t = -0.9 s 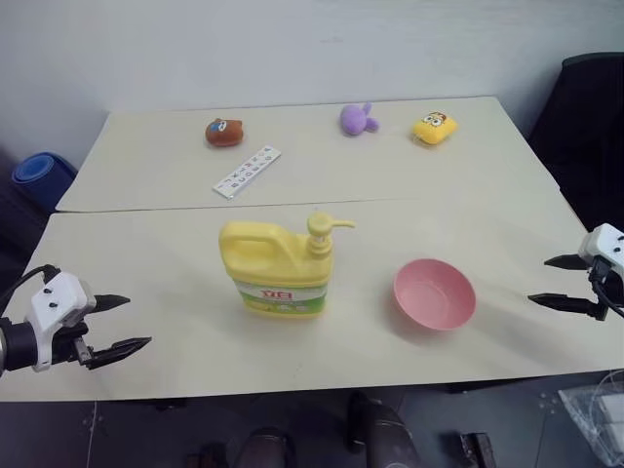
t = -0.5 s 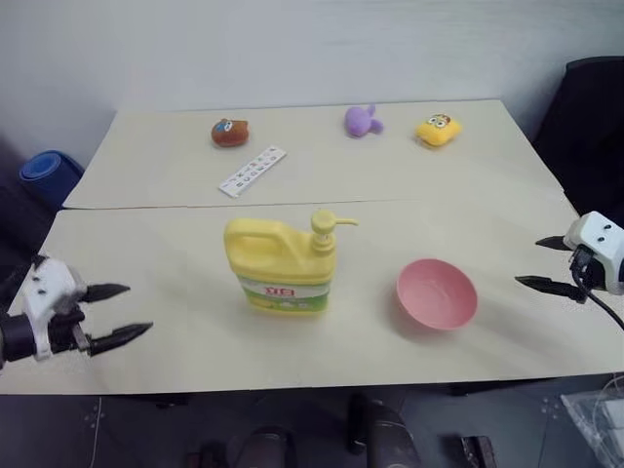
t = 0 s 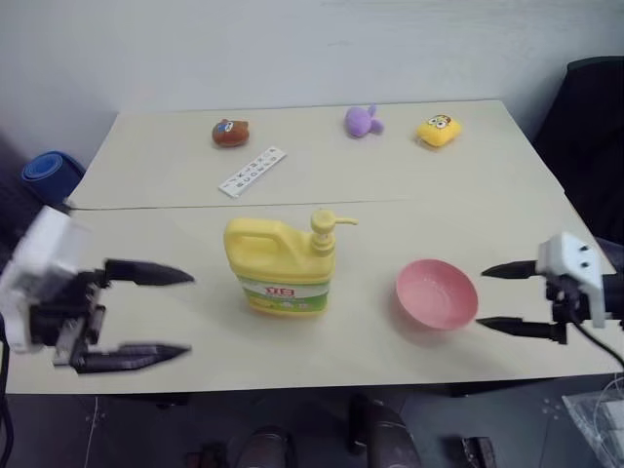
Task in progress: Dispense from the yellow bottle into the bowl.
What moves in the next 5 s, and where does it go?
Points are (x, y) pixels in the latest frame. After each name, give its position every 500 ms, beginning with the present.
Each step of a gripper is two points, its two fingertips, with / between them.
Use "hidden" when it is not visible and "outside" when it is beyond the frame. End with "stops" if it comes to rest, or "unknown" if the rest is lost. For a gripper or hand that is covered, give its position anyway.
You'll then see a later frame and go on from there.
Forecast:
pink bowl: (436, 294) (436, 294) (436, 294) (436, 294) (430, 280) (394, 228) (378, 206) (378, 215) (380, 225) stops
left gripper: (195, 280)/(192, 349) (228, 315)/(221, 383) (236, 305)/(232, 371) (242, 297)/(241, 363) (253, 278)/(253, 335) (294, 219)/(294, 246) (320, 204)/(319, 213) (331, 214)/(330, 219) (338, 212)/(337, 217) (336, 214)/(335, 219) (335, 216)/(334, 221)
right gripper: (481, 274)/(475, 320) (439, 310)/(425, 354) (426, 312)/(417, 334) (414, 315)/(410, 321) (410, 300)/(407, 307) (396, 251)/(392, 261) (391, 231)/(387, 243) (394, 241)/(392, 254) (396, 251)/(394, 264) stops

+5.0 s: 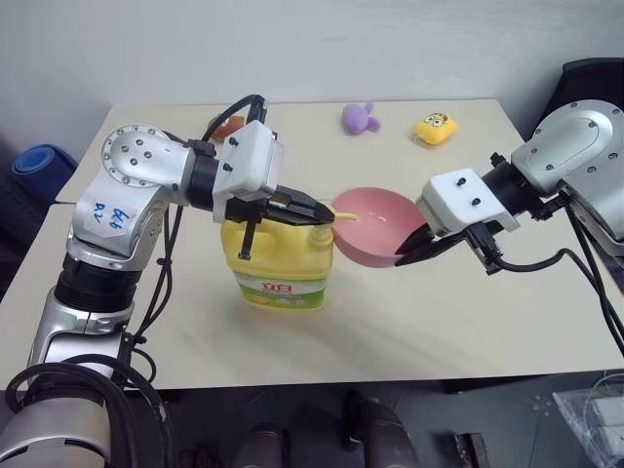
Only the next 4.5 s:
pink bowl: (379, 227) (379, 226) (378, 227) (374, 222) (372, 218) (375, 223) (381, 237) (387, 250) (392, 257) (394, 259)
left gripper: (335, 216)/(334, 221) (335, 208)/(334, 213) (334, 208)/(333, 213) (330, 214)/(328, 218) (327, 218)/(326, 223) (290, 220)/(289, 239) (229, 223)/(227, 266) (167, 227)/(165, 293) (140, 252)/(142, 322) (127, 270)/(131, 336)
right gripper: (395, 254)/(394, 265) (396, 253)/(395, 265) (395, 254)/(394, 266) (393, 251)/(393, 262) (392, 247)/(392, 259) (392, 253)/(392, 264) (393, 265)/(391, 274) (393, 277)/(391, 285) (416, 270)/(415, 289) (453, 247)/(455, 285)

